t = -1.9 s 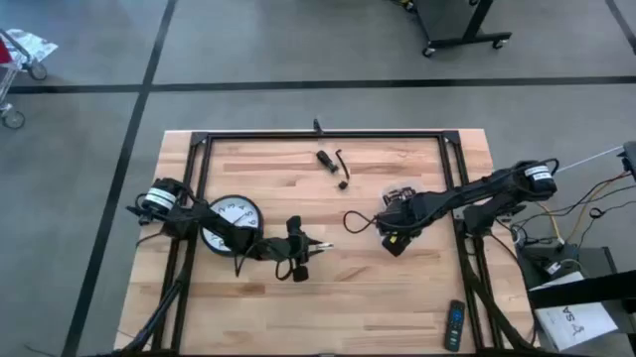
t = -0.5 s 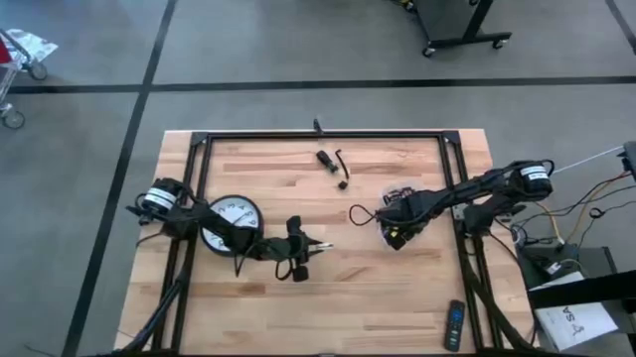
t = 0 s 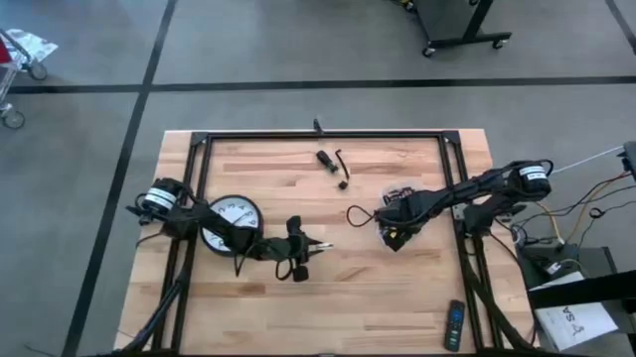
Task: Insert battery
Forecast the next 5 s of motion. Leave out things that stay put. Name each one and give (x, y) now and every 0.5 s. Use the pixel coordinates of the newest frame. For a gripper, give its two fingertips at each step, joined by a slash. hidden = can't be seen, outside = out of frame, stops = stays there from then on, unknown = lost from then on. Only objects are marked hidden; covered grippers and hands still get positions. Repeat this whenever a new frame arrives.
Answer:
right gripper: (384, 225)/(387, 231) (375, 226)/(377, 231) (367, 227)/(368, 232) (336, 239)/(337, 244) (316, 248)/(317, 252) (312, 249)/(313, 253) stops

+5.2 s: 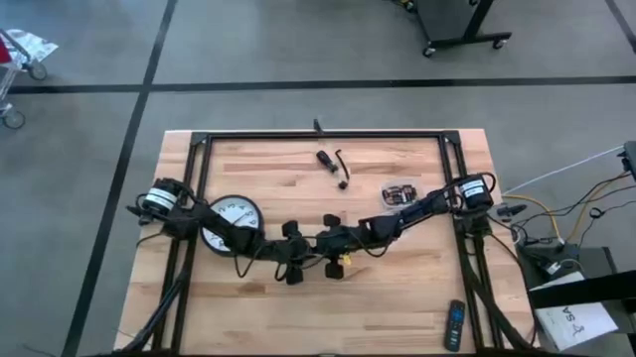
right gripper: (311, 248)/(312, 253) (332, 238)/(333, 243) (368, 230)/(369, 235) (375, 228)/(377, 234) stops

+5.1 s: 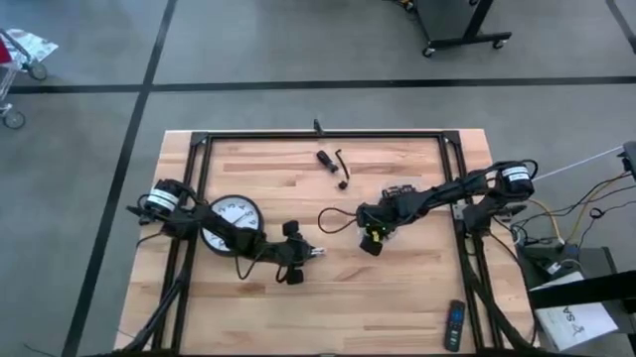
right gripper: (375, 227)/(378, 233) (365, 220)/(367, 226) (320, 240)/(321, 245) (317, 242)/(318, 247) (315, 245)/(316, 250) stops

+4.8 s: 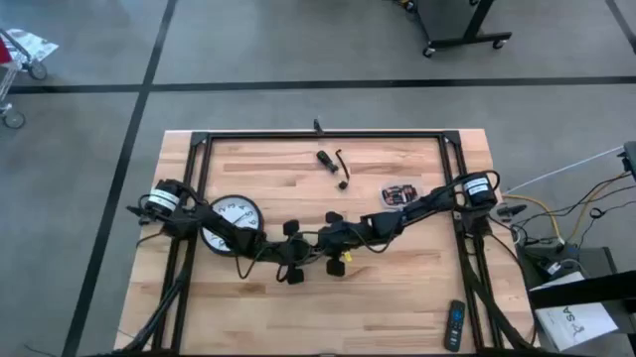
white battery holder: hidden hidden (317, 251) (320, 251) (322, 251) (324, 252) (324, 257) (323, 262) (323, 267) (324, 259) (325, 252)
small battery: hidden hidden hidden (320, 252) (322, 252) (324, 253) (324, 258) (323, 263) (323, 268) (324, 260) (325, 253)
left gripper: (317, 247)/(317, 256) (317, 247)/(317, 256) (317, 247)/(317, 256) (317, 247)/(318, 255) (318, 247)/(319, 256) (319, 248)/(319, 257) (319, 253)/(318, 261) (318, 257)/(318, 266) (318, 262)/(317, 271) (317, 253)/(315, 265) (315, 245)/(313, 260)
right gripper: (313, 247)/(314, 252) (311, 247)/(312, 252) (319, 245)/(320, 250) (328, 255)/(328, 262) (326, 250)/(327, 261) (325, 246)/(326, 261) (323, 251)/(325, 265) (322, 256)/(324, 269) (320, 261)/(323, 274) (321, 254)/(323, 265) (323, 248)/(324, 257)

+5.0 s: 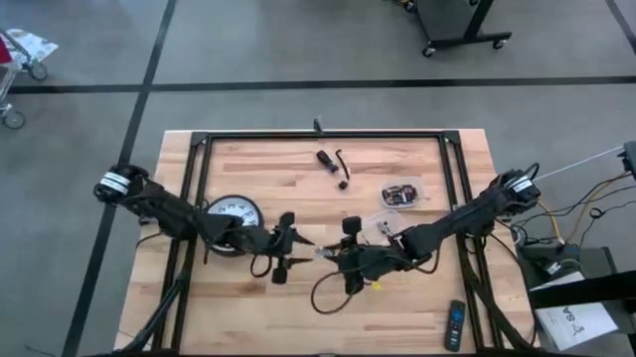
white battery holder: (325, 252) (335, 217) (342, 196) (343, 191) (350, 183) (359, 173) (368, 164) hidden hidden hidden hidden
small battery: (325, 253) (335, 218) (342, 197) (343, 192) hidden hidden hidden hidden hidden hidden hidden
left gripper: (315, 245)/(313, 260) (311, 178)/(314, 194) (331, 164)/(322, 170) (333, 158)/(323, 165) (331, 156)/(321, 164) (330, 155)/(319, 163) (328, 154)/(317, 162) (322, 165)/(314, 173) (314, 179)/(311, 187) (309, 188)/(309, 196) (309, 182)/(310, 192)
right gripper: (323, 248)/(324, 257) (333, 213)/(332, 222) (343, 193)/(339, 200) (345, 188)/(340, 195) (353, 181)/(347, 186) (362, 173)/(355, 176) (372, 164)/(364, 166) (372, 161)/(364, 163) (369, 160)/(362, 163) (364, 159)/(358, 164) (352, 162)/(347, 168)

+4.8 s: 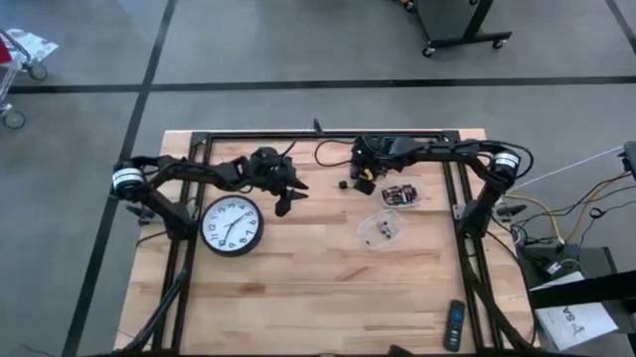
black flashlight body: hidden hidden hidden (321, 149) (322, 149) (324, 151) (309, 154) (308, 153) (303, 152) stops
left gripper: (309, 188)/(309, 196) (309, 172)/(312, 184) (312, 161)/(317, 172) (316, 150)/(322, 160) (318, 146)/(324, 155) (319, 147)/(325, 155) (306, 150)/(311, 158) (305, 149)/(311, 157) (299, 149)/(305, 157) stops
right gripper: (360, 161)/(354, 166) (340, 165)/(336, 172) (342, 165)/(339, 172) (345, 165)/(342, 173) stops

